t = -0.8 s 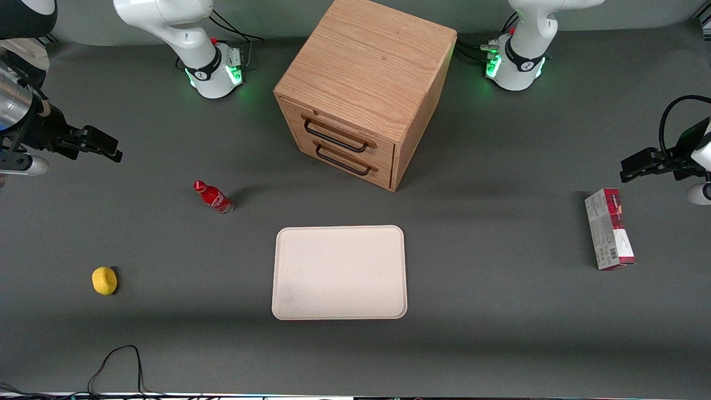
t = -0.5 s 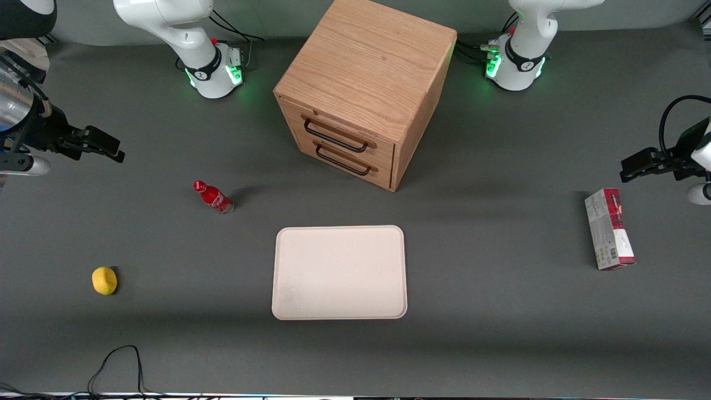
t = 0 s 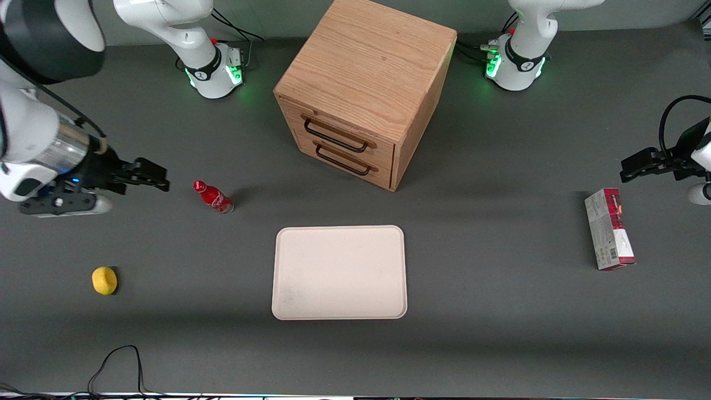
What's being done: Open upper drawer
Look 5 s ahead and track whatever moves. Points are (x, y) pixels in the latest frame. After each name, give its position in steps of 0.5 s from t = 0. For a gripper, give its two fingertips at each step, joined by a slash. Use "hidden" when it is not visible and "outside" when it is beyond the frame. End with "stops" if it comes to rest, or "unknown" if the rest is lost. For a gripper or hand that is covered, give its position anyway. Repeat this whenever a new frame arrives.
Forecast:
wooden upper drawer with black handle: (362, 90) (362, 90) (362, 90) (362, 90) (362, 90) (362, 90) (359, 96) (352, 107) (339, 131) (326, 155) (314, 176)
gripper: (127, 191)/(167, 187) (212, 183)/(249, 160) (292, 159)/(315, 127) (311, 167)/(330, 135) (315, 162)/(331, 130) (320, 165)/(335, 135) (316, 171)/(331, 140) (303, 190)/(320, 159) (292, 214)/(310, 183) (262, 239)/(284, 210) (230, 260)/(258, 232)

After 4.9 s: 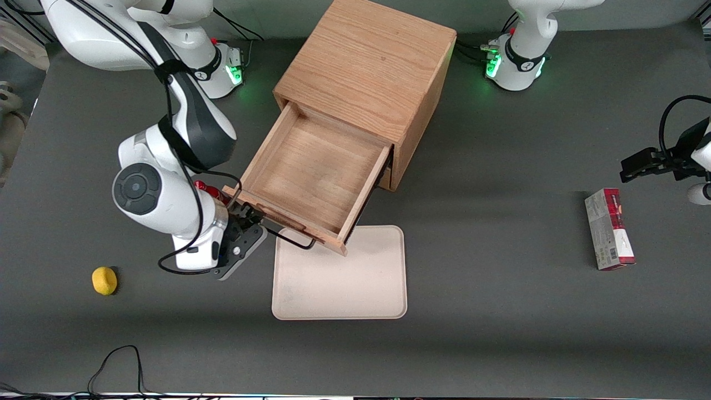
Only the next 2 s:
gripper: (234, 256)/(261, 228) (220, 272)/(250, 244) (129, 253)/(172, 232) (102, 166)/(143, 158) (93, 142)/(134, 135)

